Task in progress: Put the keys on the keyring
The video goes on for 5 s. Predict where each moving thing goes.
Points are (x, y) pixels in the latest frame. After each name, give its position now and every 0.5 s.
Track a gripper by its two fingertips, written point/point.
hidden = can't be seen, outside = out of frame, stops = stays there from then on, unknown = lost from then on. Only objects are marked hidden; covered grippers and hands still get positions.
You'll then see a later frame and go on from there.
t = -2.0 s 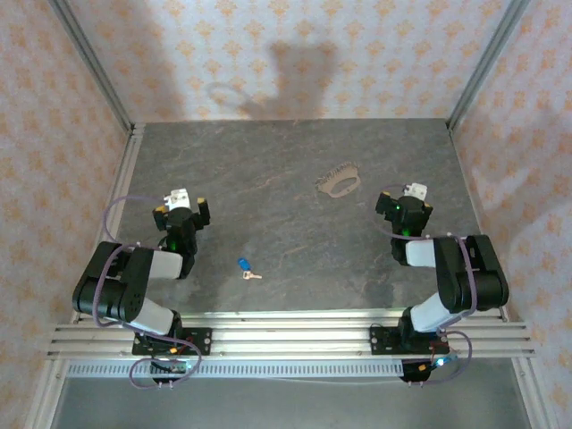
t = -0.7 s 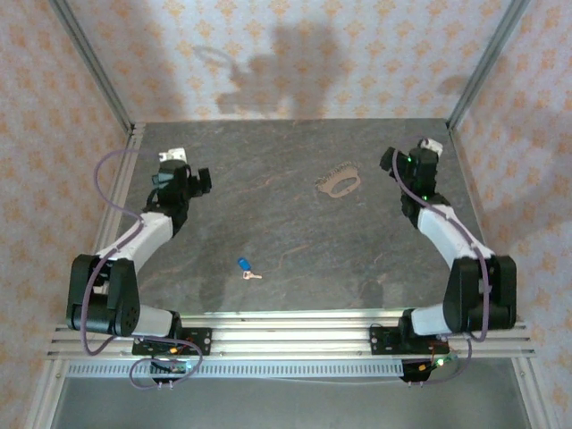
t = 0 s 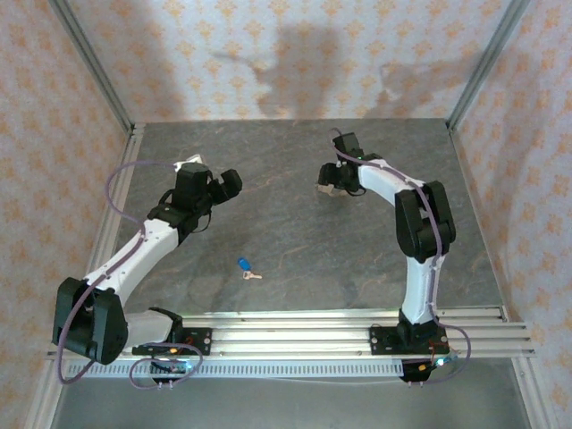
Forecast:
metal key holder plate with rings: (339, 180) hidden hidden hidden (298, 206) (296, 208) (295, 211) stops
robot's left gripper: (207, 190)/(234, 177) (212, 191)/(239, 179) (213, 191)/(240, 179) (210, 186)/(237, 174) (211, 187)/(238, 175) (216, 190)/(242, 177) (221, 193)/(247, 181) (243, 205)/(269, 195) (255, 207)/(282, 198) stops
robot's right gripper: (325, 179)/(343, 183) (320, 189)/(337, 192) (289, 207)/(306, 207) (274, 197)/(293, 196) (291, 205)/(310, 204) (291, 208)/(309, 208) (273, 218)/(293, 217) (316, 212)/(335, 216) (308, 216)/(326, 220) (300, 203)/(317, 206) (306, 208)/(324, 211)

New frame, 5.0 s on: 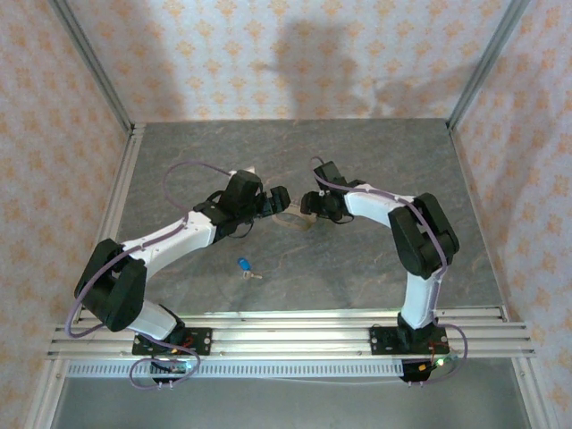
robot's left gripper: (257, 205)/(284, 196) (261, 204)/(288, 196) (263, 204)/(290, 196) (263, 204)/(290, 196) (264, 205)/(292, 198) (265, 205)/(292, 197) (265, 205)/(293, 198) stops
robot's right gripper: (306, 208)/(324, 211) (306, 209)/(322, 212) (303, 215)/(317, 218) (297, 222)/(312, 224) (310, 214)/(324, 218) (307, 213)/(322, 216) (300, 220)/(314, 222) (300, 230)/(314, 233) (304, 221)/(318, 223) (304, 221)/(314, 222) (302, 222)/(311, 223)

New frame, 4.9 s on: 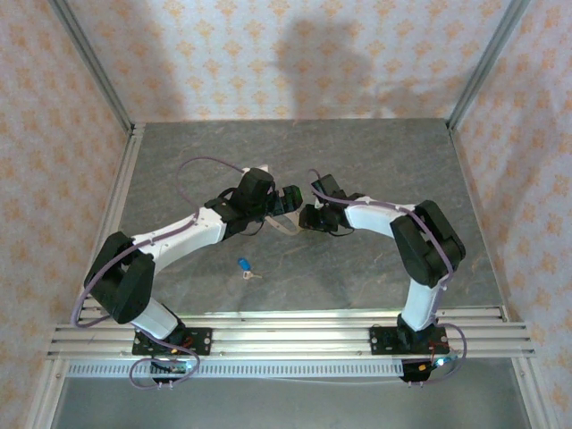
robot's left gripper: (269, 203)/(297, 195) (269, 203)/(297, 196) (273, 211)/(297, 208) (299, 224)/(313, 228) (302, 224)/(313, 228) (308, 221)/(316, 224) (301, 222)/(311, 225) (306, 221)/(315, 224) (310, 221)/(318, 223) (306, 224)/(316, 227) (296, 202)/(312, 203)
robot's right gripper: (303, 222)/(312, 223) (302, 223)/(310, 224) (323, 211)/(342, 218) (338, 213)/(366, 225) (345, 227)/(373, 240) (344, 224)/(372, 238) (343, 223)/(370, 237) (343, 222)/(370, 236) (342, 222)/(369, 236) (339, 223)/(364, 236) (320, 233)/(338, 241)

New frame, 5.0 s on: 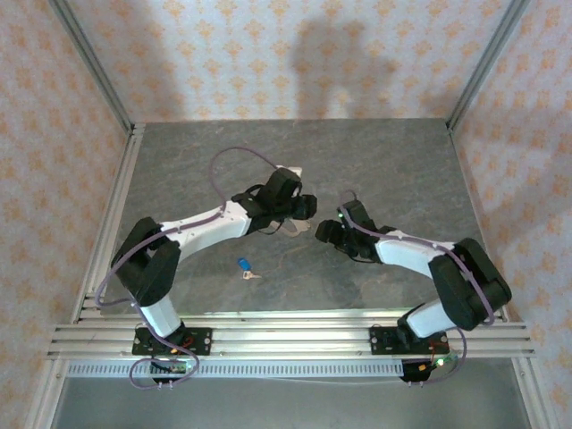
metal key holder plate with rings: (289, 220) (289, 220) (289, 220) (289, 220) (289, 220) (289, 220) (289, 220) (299, 216) (336, 203) (320, 199) (302, 181)
robot's left gripper: (297, 202)/(312, 203) (271, 199)/(288, 197) (268, 197)/(285, 195) (266, 196)/(283, 194) (266, 197)/(283, 194) (267, 198)/(284, 195) (267, 198)/(284, 196) (262, 199)/(280, 196) (262, 179)/(277, 177) (281, 162)/(292, 161) (294, 148)/(300, 148)
robot's right gripper: (321, 232)/(339, 241) (320, 233)/(333, 239) (306, 224)/(318, 230) (305, 226)/(315, 231) (304, 226)/(312, 229) (305, 226)/(311, 228) (309, 226)/(309, 226) (311, 219)/(311, 219) (325, 165)/(325, 165) (318, 167)/(318, 167) (315, 159)/(315, 159)

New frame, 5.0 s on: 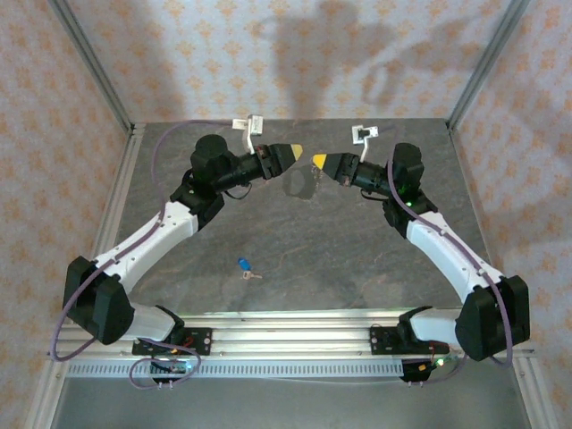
robot's left gripper: (294, 148)/(300, 148) (299, 142)/(304, 141) (312, 151)/(316, 151) (304, 153)/(309, 153) (299, 149)/(304, 149) (304, 153)/(309, 154) (304, 153)/(310, 153) (300, 149)/(308, 150) (301, 147)/(307, 148) (303, 148)/(309, 149) (308, 152)/(313, 153)
robot's right gripper: (315, 158)/(315, 158) (316, 144)/(316, 144) (314, 147)/(314, 147) (314, 152)/(314, 152) (314, 151)/(314, 151) (312, 152)/(312, 152) stops

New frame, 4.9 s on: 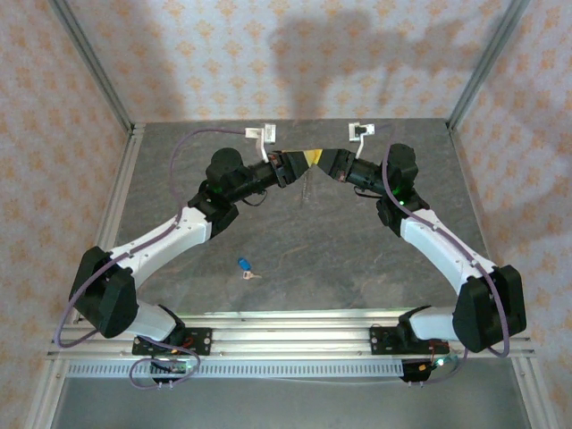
metal key holder plate with rings: (306, 181) (304, 181) (309, 183) (312, 183) (315, 182) (316, 182) (313, 184) (322, 187) (323, 190) (324, 193) (323, 188)
robot's left gripper: (308, 152)/(313, 153) (309, 152)/(310, 152) (310, 152)/(310, 152) (312, 152)/(312, 152) (314, 154)/(314, 154) (314, 156)/(314, 156) (314, 158)/(314, 158) (318, 160)/(318, 160) (319, 161)/(320, 161) (322, 168)/(322, 168) (315, 159)/(315, 159)
robot's right gripper: (310, 154)/(310, 154) (311, 152)/(311, 152) (312, 152)/(312, 152) (314, 152)/(314, 152) (317, 152)/(319, 154) (318, 154)/(319, 155) (320, 155)/(320, 155) (321, 154)/(321, 154) (322, 153)/(322, 153) (342, 142)/(346, 148) (353, 151)/(355, 155)

